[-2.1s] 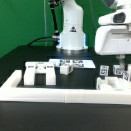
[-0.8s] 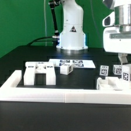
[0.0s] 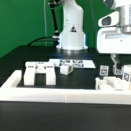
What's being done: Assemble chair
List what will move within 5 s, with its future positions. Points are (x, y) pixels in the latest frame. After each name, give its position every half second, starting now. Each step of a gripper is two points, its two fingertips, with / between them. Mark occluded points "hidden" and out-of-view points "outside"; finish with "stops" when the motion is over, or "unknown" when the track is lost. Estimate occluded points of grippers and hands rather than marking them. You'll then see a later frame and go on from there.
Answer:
gripper: (122, 69)/outside (120, 70)/outside (120, 70)/outside (126, 70)/outside (125, 70)/outside (126, 69)/outside (127, 69)/outside (126, 69)/outside (121, 69)/outside (120, 69)/outside (118, 70)/outside

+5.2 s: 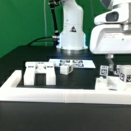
white chair seat: (113, 85) (112, 85) (111, 85) (108, 85) (106, 85) (105, 85) stops
white tagged chair leg: (126, 76) (126, 75) (124, 75) (120, 75) (118, 75) (116, 76) stops
gripper: (116, 70)/outside (122, 70)/outside (122, 70)/outside (116, 69)/(127, 70) (111, 68)/(128, 70) (101, 52)/(124, 53) (96, 51)/(119, 52) (76, 45)/(98, 45) (72, 44)/(94, 45) (48, 50)/(68, 51) (44, 52)/(63, 54)

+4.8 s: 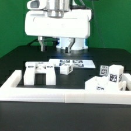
gripper: (46, 51)/(66, 53) (48, 56)/(66, 58) (49, 57)/(66, 58) (52, 58)/(69, 59) (60, 58)/(77, 59) (57, 59)/(74, 60) (56, 61)/(71, 62) (57, 60)/(73, 61) (58, 62)/(73, 63) (58, 65)/(74, 67) (59, 66)/(75, 68)

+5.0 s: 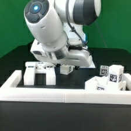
white tagged chair leg: (67, 69) (67, 69) (68, 69) (70, 62) (77, 56) (82, 55) (86, 55) (90, 56) (90, 58) (89, 57) (89, 59)
gripper: (59, 66)/(75, 68) (61, 67)/(72, 68) (62, 67)/(69, 68) (66, 60)/(73, 61) (73, 53)/(81, 54) (78, 52)/(86, 52) (82, 48)/(91, 48) (85, 50)/(94, 50) (86, 50)/(95, 50) (85, 49)/(95, 49) (84, 49)/(94, 49)

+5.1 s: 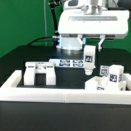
white tagged chair leg: (89, 60) (91, 63) (95, 65) (94, 68) (94, 71) (94, 71) stops
gripper: (85, 50)/(95, 51) (87, 53)/(97, 53) (92, 55)/(102, 55) (91, 58)/(101, 59) (90, 61)/(100, 62) (91, 61)/(101, 62) (85, 62)/(107, 64) (85, 62)/(107, 64) (83, 54)/(106, 56) (82, 58)/(105, 59) (84, 59)/(106, 59)

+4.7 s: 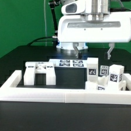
white chair seat: (105, 85) (105, 85) (105, 85) (104, 85) (103, 85) (106, 85) (108, 85) (109, 85) stops
white tagged chair leg: (116, 75) (116, 75) (116, 75) (114, 75) (114, 75) (117, 75) (120, 75) (122, 75) stops
white tagged chair leg: (93, 72) (93, 72) (93, 72) (91, 71) (90, 71) (92, 71) (95, 72) (97, 72) stops
gripper: (82, 58)/(105, 59) (82, 60)/(105, 60) (81, 61)/(104, 62) (84, 63)/(97, 63) (86, 63)/(96, 63) (90, 63)/(98, 64) (95, 63)/(99, 65) (100, 63)/(100, 66) (100, 64)/(100, 66) (96, 62)/(104, 67) (90, 63)/(107, 67)

